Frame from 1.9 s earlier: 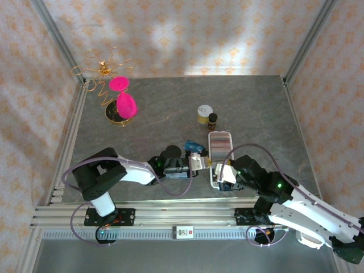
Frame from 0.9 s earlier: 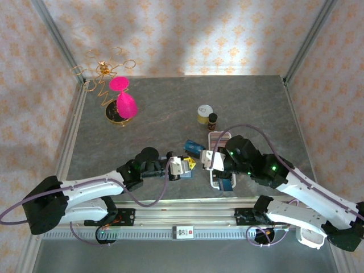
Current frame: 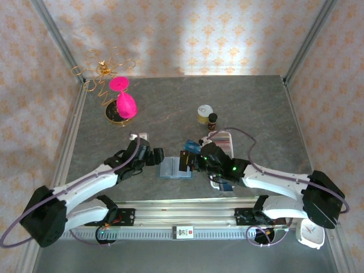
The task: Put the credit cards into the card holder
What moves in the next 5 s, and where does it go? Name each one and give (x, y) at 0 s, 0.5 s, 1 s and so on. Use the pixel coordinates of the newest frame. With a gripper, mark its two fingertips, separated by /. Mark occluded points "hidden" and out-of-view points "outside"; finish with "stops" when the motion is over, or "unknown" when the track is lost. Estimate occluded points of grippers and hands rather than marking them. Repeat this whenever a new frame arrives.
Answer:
black credit card: (184, 161) (180, 162) (177, 162) (177, 164) (178, 163) (179, 163) (181, 164) (179, 167) stops
robot's left gripper: (145, 153)/(161, 152) (151, 166)/(165, 165) (152, 166)/(163, 166) (152, 166)/(163, 167) (156, 167)/(166, 167) (160, 168)/(169, 168) stops
robot's right gripper: (188, 159)/(189, 159) (184, 160)/(184, 160) (182, 160)/(182, 160) (181, 162)/(181, 162) (183, 160)/(183, 161) (183, 161)/(184, 161) (186, 162)/(186, 162) (184, 166)/(184, 166) stops

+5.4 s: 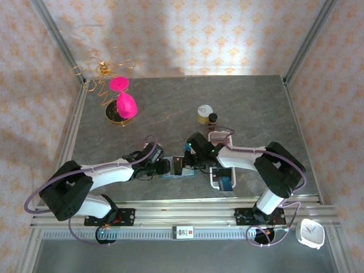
black credit card: (177, 166) (177, 166) (175, 167) (171, 168) (170, 167) (169, 167) (169, 167) (168, 167) (166, 167) stops
robot's left gripper: (160, 167)/(168, 166) (160, 167)/(168, 166) (160, 167)/(168, 166) (160, 167)/(168, 166) (160, 167)/(167, 166) (160, 167)/(166, 167) (160, 168)/(166, 167) (160, 168)/(164, 167) (159, 167)/(162, 166) (150, 165)/(155, 163) (140, 160)/(147, 157)
robot's right gripper: (183, 165)/(184, 165) (184, 164)/(184, 164) (181, 163)/(181, 163) (175, 166)/(175, 166) (174, 164)/(176, 164) (182, 168)/(187, 169) (185, 169)/(191, 171) (177, 167)/(183, 168) (168, 164)/(173, 166) (164, 163)/(168, 165) (157, 162)/(162, 164)

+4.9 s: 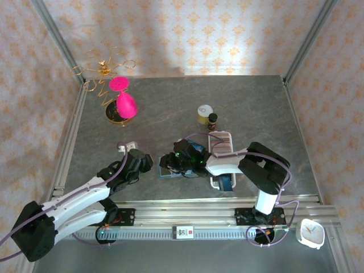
blue credit card: (194, 147) hidden hidden hidden (194, 147) (194, 147) (193, 147) (192, 147) (191, 146) (190, 144) (189, 138)
robot's left gripper: (142, 161)/(149, 158) (132, 158)/(140, 153) (145, 150)/(156, 147) (170, 146)/(178, 144) (178, 146)/(184, 145) (180, 147)/(184, 146) (183, 147)/(187, 146) (181, 148)/(184, 146) (181, 148)/(182, 147) (182, 141)/(182, 141) (180, 134)/(180, 134)
robot's right gripper: (160, 164)/(164, 166) (144, 151)/(149, 153) (177, 135)/(180, 136) (194, 143)/(195, 143) (197, 145)/(197, 146) (197, 146)/(198, 146) (196, 146)/(196, 146) (195, 146)/(195, 146) (195, 147)/(195, 147) (194, 144)/(194, 144) (196, 124)/(201, 124)

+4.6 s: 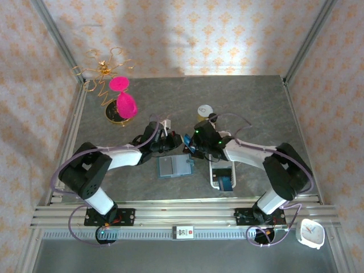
blue credit card: (189, 143) (188, 137) (189, 137) (190, 139) (192, 140) (191, 151) (181, 164) (177, 160) stops
robot's left gripper: (182, 139)/(182, 139) (180, 133)/(180, 133) (179, 133)/(179, 133) (180, 136)/(180, 136) (180, 135)/(180, 135) (160, 131)/(170, 131) (149, 161)/(160, 159) (153, 168)/(164, 167) (155, 168)/(162, 167) (157, 167)/(162, 167) (159, 166)/(163, 166)
robot's right gripper: (194, 141)/(194, 141) (194, 126)/(201, 125) (194, 138)/(200, 132) (194, 138)/(199, 131) (195, 140)/(196, 139) (195, 146)/(195, 146) (183, 164)/(183, 164) (178, 160)/(179, 160) stops

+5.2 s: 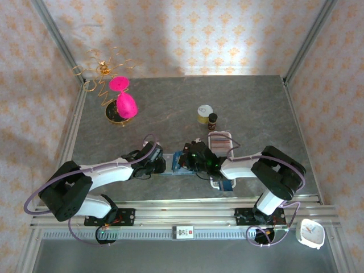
blue credit card: (177, 161) (180, 160) (178, 161) (177, 163) (175, 163) (173, 163) (171, 163) (169, 163) stops
robot's right gripper: (179, 160)/(180, 160) (182, 160)/(182, 160) (179, 161)/(180, 162) (179, 163)/(179, 163) (176, 163)/(176, 163) (176, 162)/(180, 164) (178, 163)/(179, 164) (174, 164)/(174, 164) (180, 161)/(183, 161) (182, 164)/(186, 165) (177, 163)/(182, 164)

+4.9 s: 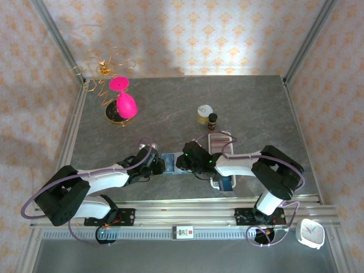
robot's left gripper: (160, 166)/(164, 165) (160, 166)/(164, 165) (160, 166)/(163, 165) (159, 166)/(163, 166) (159, 166)/(163, 166) (159, 166)/(163, 166) (159, 166)/(163, 166) (159, 166)/(163, 166) (159, 166)/(163, 166) (153, 170)/(160, 168) (143, 166)/(150, 163)
robot's right gripper: (178, 163)/(184, 165) (173, 160)/(178, 162) (168, 156)/(173, 159) (177, 156)/(183, 158) (180, 161)/(186, 164) (179, 161)/(187, 164) (177, 161)/(185, 163) (178, 162)/(185, 164) (176, 162)/(181, 163) (166, 159)/(172, 160) (163, 160)/(169, 162)

